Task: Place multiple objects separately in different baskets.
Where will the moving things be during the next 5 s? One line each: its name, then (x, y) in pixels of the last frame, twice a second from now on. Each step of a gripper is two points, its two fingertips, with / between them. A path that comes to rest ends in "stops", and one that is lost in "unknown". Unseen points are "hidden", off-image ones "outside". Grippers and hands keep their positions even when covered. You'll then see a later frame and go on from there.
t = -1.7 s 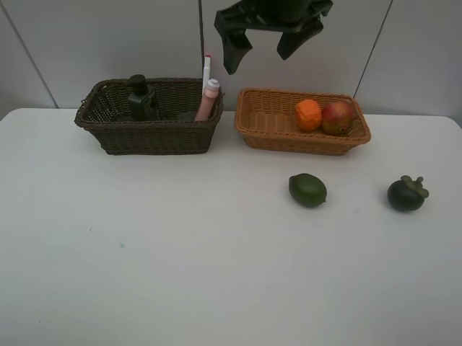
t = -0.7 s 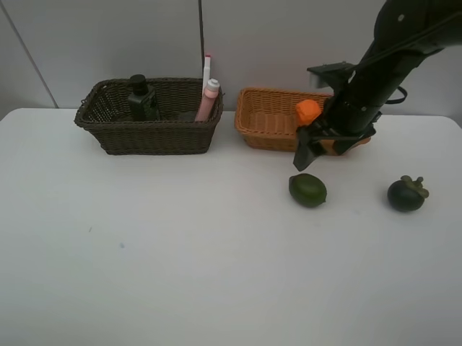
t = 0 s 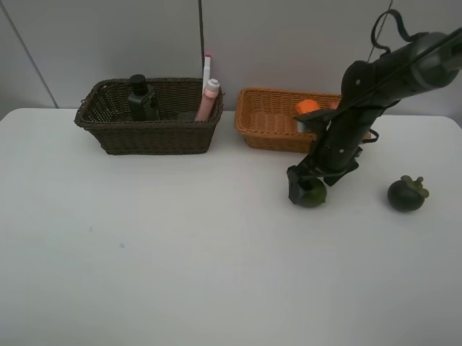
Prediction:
green lime: (308, 190) (307, 153) (306, 116) (287, 104) (260, 107) stops
black robot gripper: (295, 202)/(330, 184) (290, 163)/(326, 150) (286, 125)/(321, 115) (277, 108)/(314, 103) (269, 105)/(310, 102) (298, 109)/(345, 103) (348, 135)/(400, 131) (384, 149)/(437, 155) (383, 172)/(435, 180) (382, 195)/(433, 205) (382, 204)/(429, 213)

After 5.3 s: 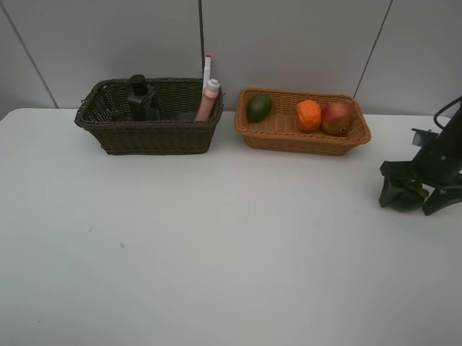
dark mangosteen: (407, 194) (413, 173) (389, 144) (320, 103) (283, 104) (269, 119) stops
black robot gripper: (383, 205)/(427, 214) (388, 183)/(427, 193) (365, 154)/(400, 162) (300, 114)/(334, 116) (279, 100)/(314, 101) (311, 94)/(358, 97) (405, 114)/(452, 122) (458, 146)/(461, 154) outside outside outside

